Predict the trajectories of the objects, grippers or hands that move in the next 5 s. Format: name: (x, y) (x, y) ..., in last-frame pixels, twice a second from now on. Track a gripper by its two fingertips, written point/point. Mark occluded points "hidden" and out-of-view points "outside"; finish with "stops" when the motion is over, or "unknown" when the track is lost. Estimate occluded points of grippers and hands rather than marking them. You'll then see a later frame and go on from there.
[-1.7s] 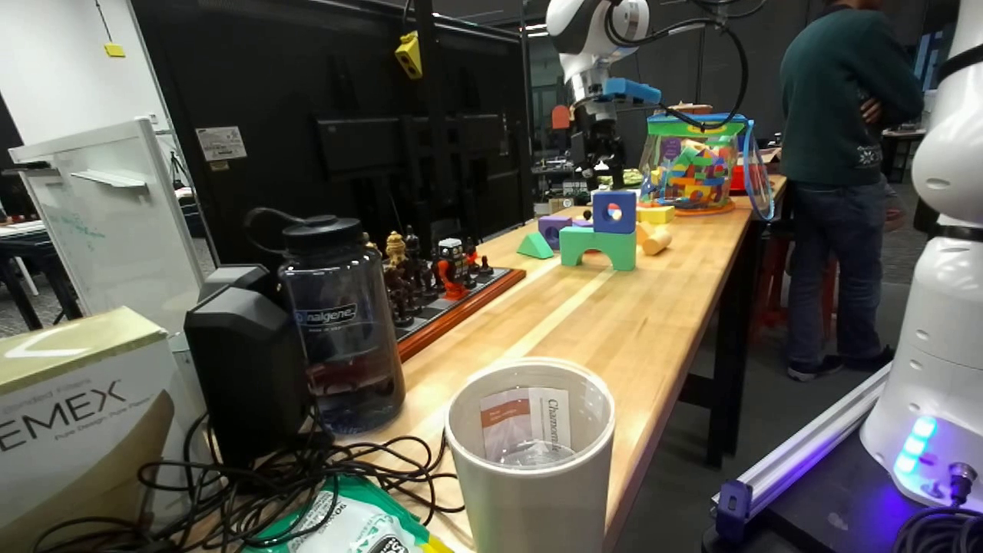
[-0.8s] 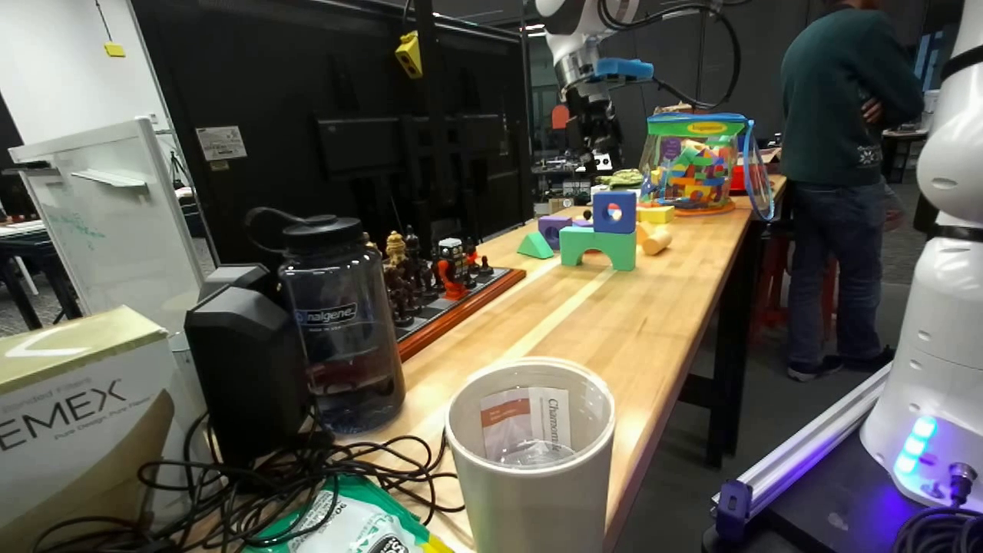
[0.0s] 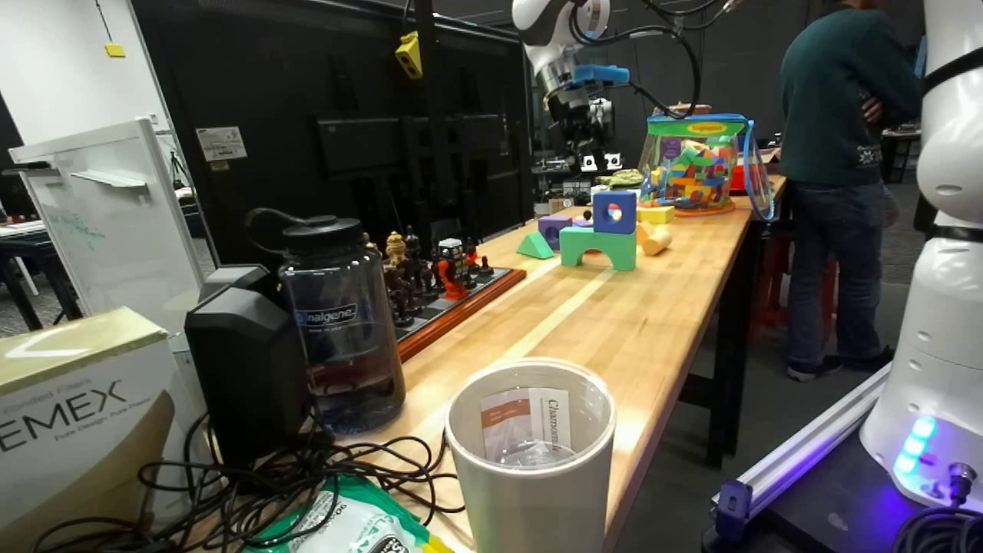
gripper: (604, 171)/(581, 177) (595, 149)/(571, 153) (585, 148)/(566, 157) (573, 154)/(560, 164) (568, 156)/(554, 167) (567, 156)/(554, 167) (567, 157)/(554, 168) (555, 161)/(543, 173) (532, 160)/(521, 174) (532, 178)/(519, 190) (533, 184)/(516, 196)

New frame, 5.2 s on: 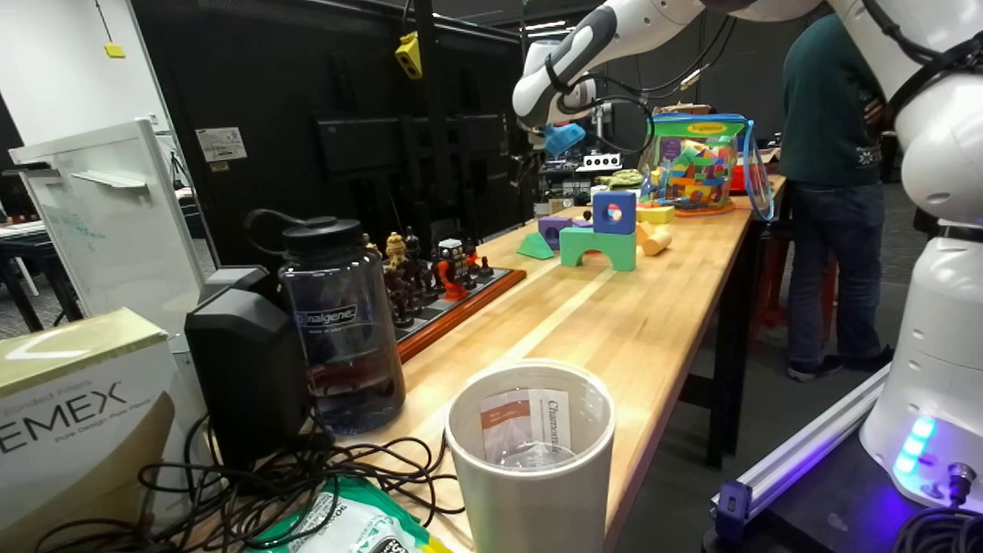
gripper: (533, 180)/(516, 192) (558, 190)/(541, 201) (566, 186)/(549, 196) (562, 192)/(544, 202) (567, 199)/(548, 210) (566, 205)/(548, 215) (565, 210)/(546, 221) (563, 213)/(545, 223) (559, 217)/(547, 224) stops

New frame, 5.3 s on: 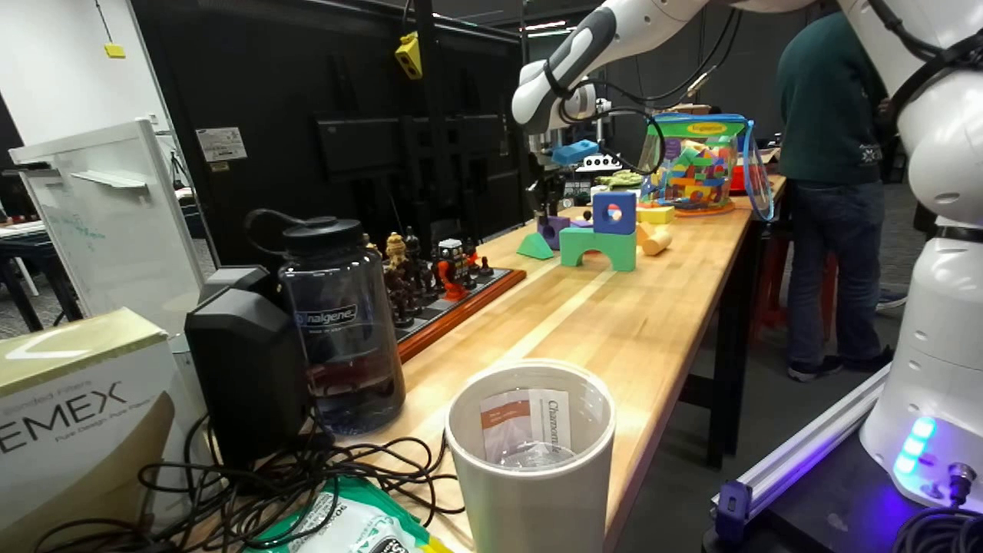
purple foam block with hole: (555, 232) (550, 229) (552, 224) (555, 217) (558, 205) (562, 198) (563, 199) (562, 190) (564, 192) (576, 201) (582, 204)
gripper: (554, 219)/(546, 224) (550, 215)/(542, 220) (553, 211)/(545, 216) (556, 204)/(547, 209) (559, 185)/(550, 190) (563, 183)/(554, 190) (564, 187)/(555, 194) (564, 172)/(554, 179) (562, 176)/(554, 184) (578, 187)/(570, 196) (581, 189)/(573, 197)

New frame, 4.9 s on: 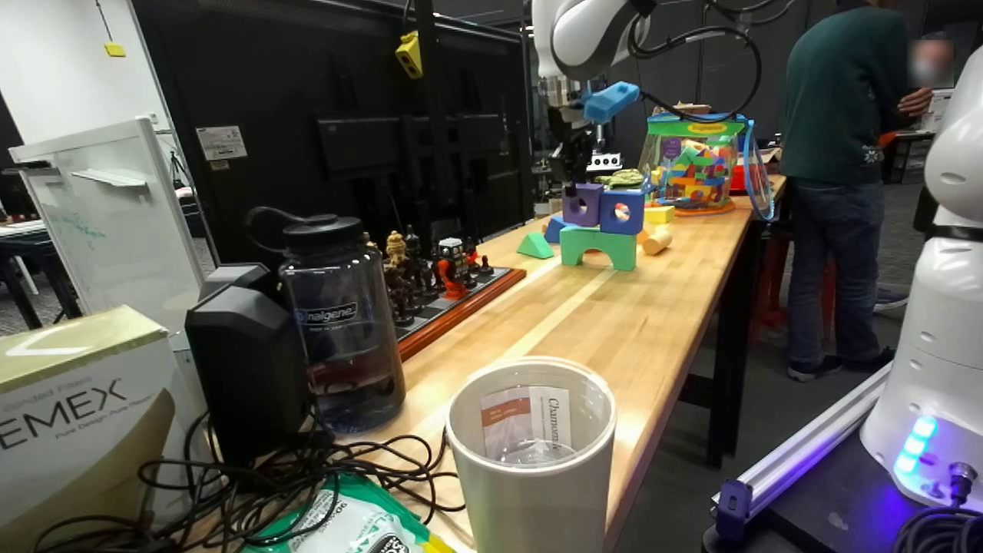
gripper: (581, 189)/(573, 197) (578, 189)/(570, 197) (574, 191)/(566, 199) (573, 196)/(566, 204) (575, 194)/(563, 206) (574, 194)/(563, 207) (576, 192)/(560, 208) (574, 186)/(557, 203) (572, 172)/(553, 189) (572, 159)/(552, 174) (581, 155)/(561, 168)

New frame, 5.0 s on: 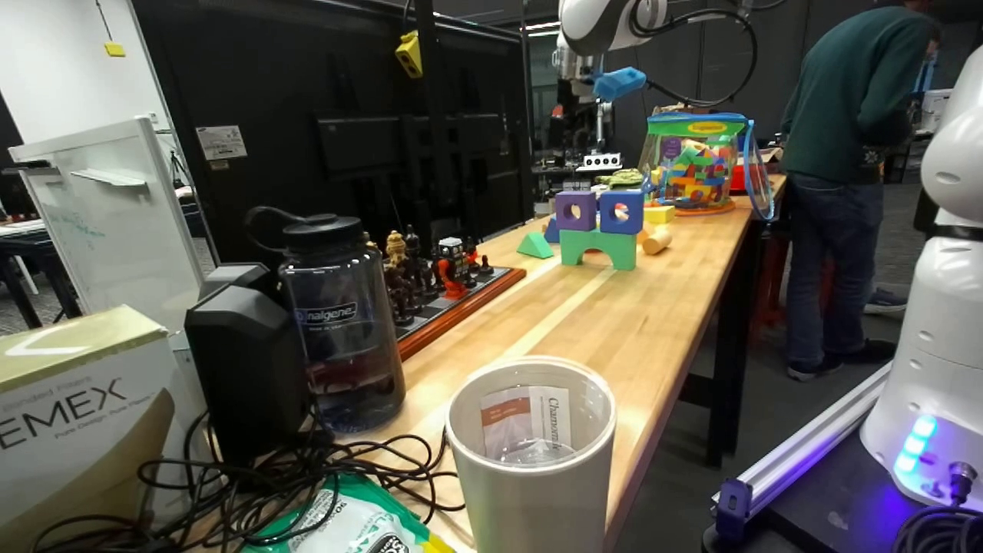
gripper: (581, 155)/(561, 168) (595, 157)/(575, 166) (590, 175)/(570, 181) (602, 165)/(580, 170) (608, 162)/(586, 165) (617, 169)/(596, 170) (651, 182)/(630, 182) (675, 172)/(651, 175) (667, 159)/(643, 161) (656, 156)/(632, 157) (652, 173)/(629, 175)

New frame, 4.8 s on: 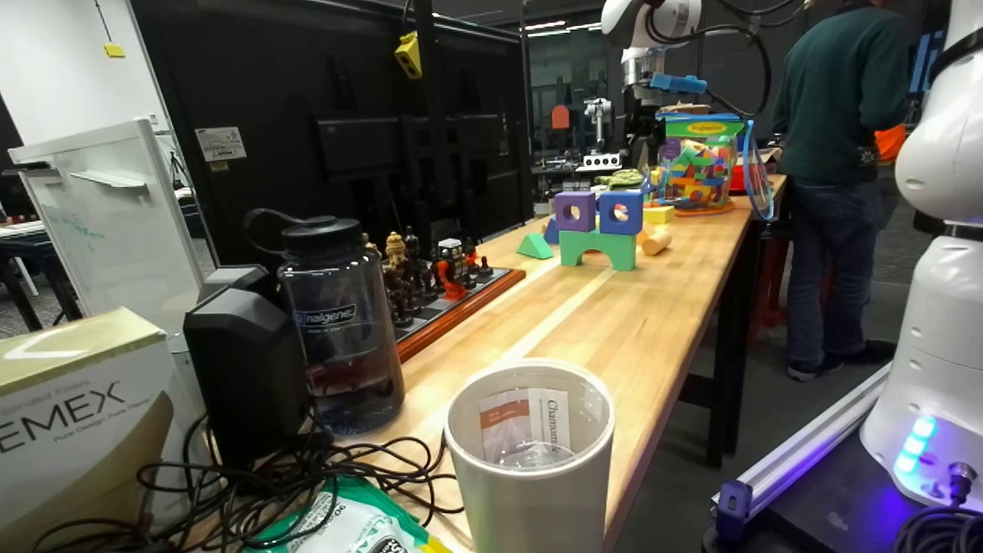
gripper: (653, 167)/(629, 168) (652, 179)/(629, 181) (650, 190)/(627, 190) (653, 201)/(631, 200) (654, 207)/(632, 206) (658, 204)/(634, 206) (658, 209)/(634, 212) (657, 216)/(633, 219) (653, 220)/(630, 223) (654, 225)/(631, 229) (656, 229)/(636, 232)

